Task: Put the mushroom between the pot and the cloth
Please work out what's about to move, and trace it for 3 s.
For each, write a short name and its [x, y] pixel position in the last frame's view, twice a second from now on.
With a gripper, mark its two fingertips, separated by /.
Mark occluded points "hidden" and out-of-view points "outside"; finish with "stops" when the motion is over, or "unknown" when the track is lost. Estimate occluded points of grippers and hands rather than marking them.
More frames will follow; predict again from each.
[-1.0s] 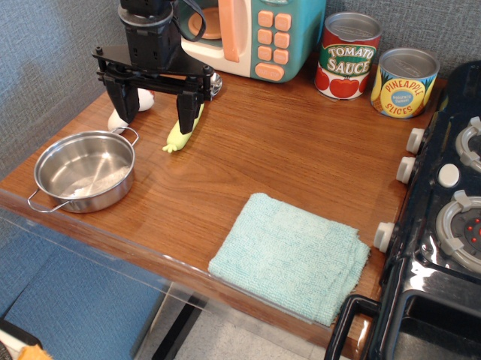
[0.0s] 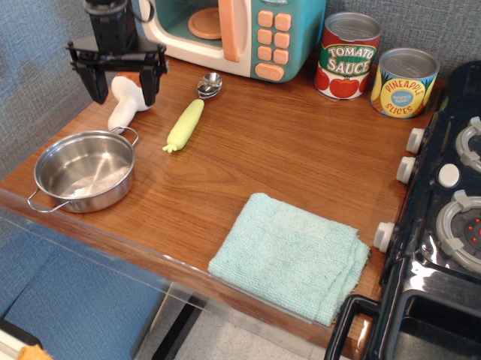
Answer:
white plush mushroom with brown cap: [129, 99] [133, 95] [148, 84] [186, 104] [173, 191] [173, 202] [180, 209]
black robot gripper: [100, 102]/[150, 104] [113, 114]/[155, 119] [135, 101]/[158, 105] [171, 124]/[197, 130] [156, 212]/[182, 223] [153, 214]/[188, 225] [154, 173]/[211, 186]

